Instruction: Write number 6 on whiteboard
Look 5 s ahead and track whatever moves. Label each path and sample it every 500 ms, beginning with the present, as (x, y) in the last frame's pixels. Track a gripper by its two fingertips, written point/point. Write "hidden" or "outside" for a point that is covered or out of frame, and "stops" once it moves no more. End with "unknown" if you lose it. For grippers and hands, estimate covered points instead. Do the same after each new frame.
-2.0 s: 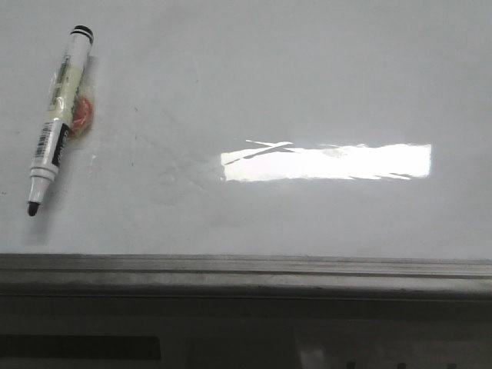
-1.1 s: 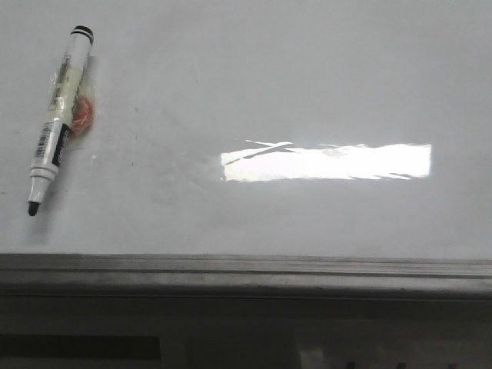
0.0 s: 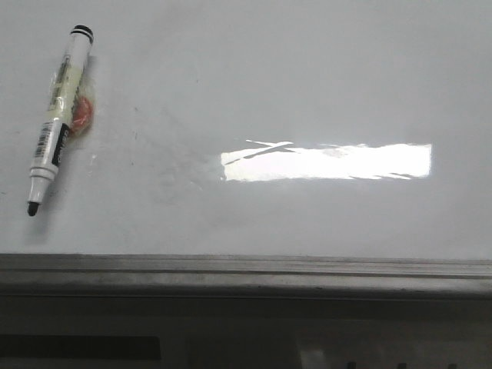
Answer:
white marker with taped red magnet: (62, 114) (62, 114) (62, 114) (62, 114) (63, 114) (66, 114) (88, 112) (156, 93) (192, 77) (187, 73) (185, 74)
left gripper: outside outside outside outside outside (90, 158)/(75, 151) (85, 166)/(72, 156) (130, 171)/(109, 146) (162, 174)/(137, 141) (164, 172)/(138, 137) (142, 142)/(113, 111)
right gripper: outside outside outside outside outside outside outside (372, 46)/(407, 42) (259, 10)/(307, 18) (186, 12)/(243, 18) (180, 14)/(228, 18)

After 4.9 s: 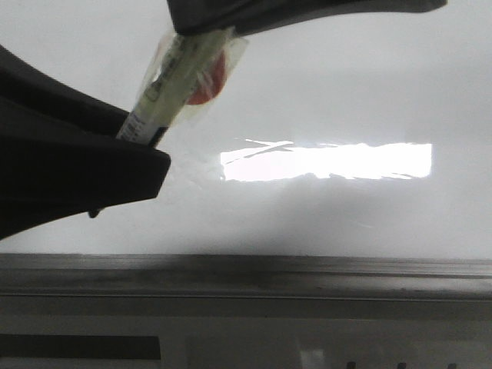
white marker with taped red magnet: (181, 72) (203, 81) (200, 12) (199, 15) (219, 25) (238, 34) (205, 28) (180, 15) (130, 24) (130, 26) (114, 40)
left gripper: (164, 176)/(135, 138) (55, 5)/(23, 0) outside outside outside outside outside outside (122, 104)/(85, 68) (121, 103)/(93, 77) (107, 107)/(88, 96)
right gripper: (175, 11)/(224, 15) (197, 26)/(244, 29) outside outside outside (240, 0)/(269, 0) outside outside outside outside outside

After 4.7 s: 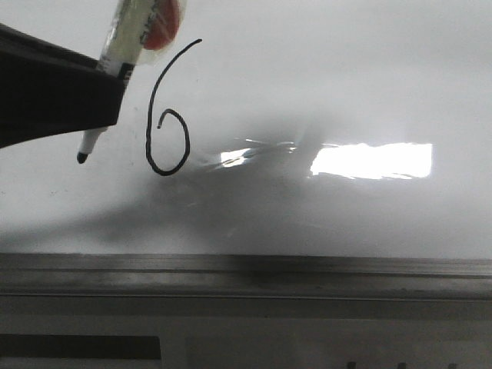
white marker with taped red magnet: (131, 27) (103, 49) (82, 68) (75, 81) (67, 94) (63, 102) stops
left gripper: (120, 102)/(97, 81) (99, 110)/(81, 106) (86, 115)/(72, 121) outside outside outside outside outside outside outside outside

